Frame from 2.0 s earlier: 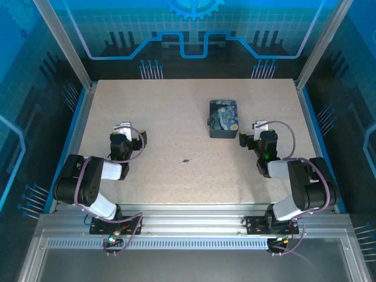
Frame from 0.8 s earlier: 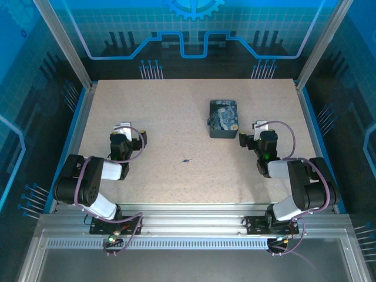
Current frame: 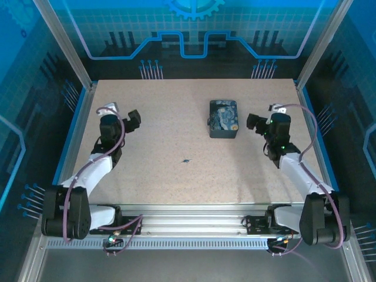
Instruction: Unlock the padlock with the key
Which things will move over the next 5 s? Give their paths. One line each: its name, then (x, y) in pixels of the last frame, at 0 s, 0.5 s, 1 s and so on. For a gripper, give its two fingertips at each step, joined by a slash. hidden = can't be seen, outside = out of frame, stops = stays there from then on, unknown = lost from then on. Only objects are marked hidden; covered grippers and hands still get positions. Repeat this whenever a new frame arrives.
blue Starry Night tin box: (223, 119) (223, 119) (223, 119) (211, 124) (202, 130) (202, 130) (202, 130) (201, 134) (200, 133) stops
small blue padlock: (209, 122) (209, 122) (209, 122) (198, 131) (192, 141) (192, 141) (192, 141) (195, 146) (198, 147) stops
robot's left gripper: (114, 118)/(133, 112) (136, 133)/(150, 124) (145, 145)/(159, 137) (148, 150)/(161, 142) (153, 136)/(166, 128) (170, 112)/(184, 106) (186, 116)/(199, 111) (186, 123)/(199, 119) (183, 129)/(195, 125) (179, 129)/(192, 125) (173, 127)/(186, 123)
robot's right gripper: (253, 116)/(274, 120) (241, 103)/(257, 111) (221, 97)/(236, 105) (200, 103)/(215, 107) (195, 113)/(212, 113) (212, 125)/(231, 127) (214, 136)/(231, 142) (209, 136)/(223, 143) (206, 125)/(219, 132) (203, 122)/(217, 129) (211, 119)/(226, 125)

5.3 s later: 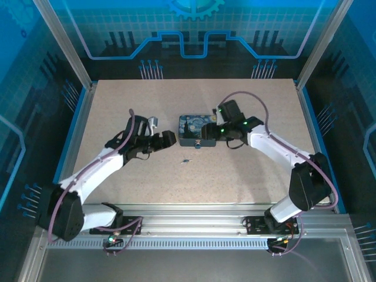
small silver keys on a ring: (186, 161) hidden hidden hidden hidden hidden (186, 145) (184, 144) (184, 142) (186, 140) (187, 139)
robot's left gripper: (161, 144)/(175, 139) (148, 169)/(161, 162) (148, 171)/(161, 164) (148, 172)/(161, 165) (148, 173)/(161, 165) (152, 166)/(164, 159) (166, 149)/(173, 144) (180, 141)/(182, 139) (184, 139)/(184, 139) (184, 140)/(185, 140) (186, 142)/(186, 142)
robot's right gripper: (204, 134)/(215, 134) (187, 159)/(195, 157) (185, 160)/(191, 157) (185, 160)/(188, 159) (185, 162)/(185, 162) (187, 152)/(187, 152) (187, 141)/(187, 141) (185, 140)/(185, 140) (186, 135)/(186, 135) stops

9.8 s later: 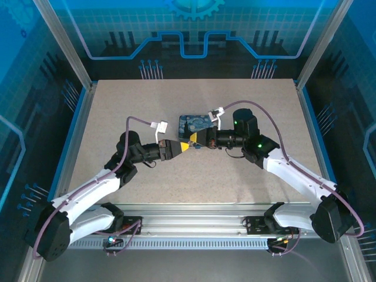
small silver keys on a ring: (192, 144) (192, 145) (194, 146) (194, 150) (194, 151) (196, 147) (194, 140) (191, 137) (190, 136) (190, 136) (186, 137)
robot's left gripper: (188, 146)/(188, 146) (188, 146)/(188, 146) (191, 147)/(191, 147) (192, 150)/(192, 150) (191, 152)/(191, 152) (181, 143)/(187, 141) (183, 139)/(187, 129) (190, 135)/(191, 128) (191, 134)/(192, 131) (191, 132)/(191, 132) (185, 131)/(186, 131)
robot's right gripper: (192, 138)/(192, 138) (192, 140)/(194, 141) (199, 143)/(202, 142) (195, 147)/(196, 146) (195, 149)/(195, 149) (199, 147)/(199, 147) (199, 135)/(199, 135) (193, 135)/(194, 135) (192, 137)/(193, 137) (192, 142)/(196, 136) (207, 133)/(213, 129)

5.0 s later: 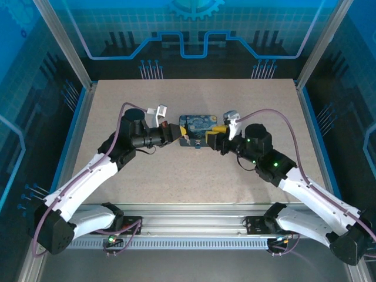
robot's left gripper: (185, 131)/(186, 131) (188, 131)/(188, 131) (185, 128)/(185, 128) (183, 126)/(183, 126) (182, 125)/(182, 125) (180, 126)/(182, 126) (183, 130)/(185, 129) (186, 131)/(186, 131) (186, 130)/(186, 130) stops
robot's right gripper: (207, 133)/(213, 129) (196, 132)/(198, 132) (189, 133)/(190, 133) (186, 132)/(186, 132) (185, 131)/(185, 131) (186, 131)/(186, 131) (188, 134)/(188, 134) (189, 136)/(190, 136) (189, 133)/(190, 133) stops

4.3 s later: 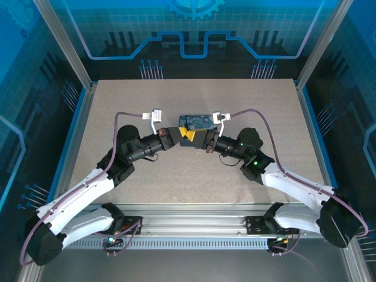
small silver keys on a ring: (186, 136) (186, 136) (185, 136) (188, 135) (195, 133) (203, 131) (212, 120) (213, 106) hidden hidden hidden
robot's left gripper: (186, 130)/(186, 130) (185, 129)/(185, 128) (184, 128)/(184, 128) (184, 128)/(184, 128) (183, 129)/(184, 129) (178, 133)/(185, 131) (177, 151)/(191, 149) (187, 151)/(202, 154) (195, 145)/(210, 151) (197, 145)/(212, 150) (197, 142)/(211, 146)
robot's right gripper: (188, 133)/(189, 133) (188, 133)/(189, 132) (187, 133)/(188, 133) (187, 133)/(188, 133) (189, 134)/(189, 134) (195, 134)/(195, 134) (221, 121)/(221, 121) (213, 103)/(213, 103) (209, 100)/(209, 100) (204, 105)/(204, 105) (201, 109)/(201, 109)

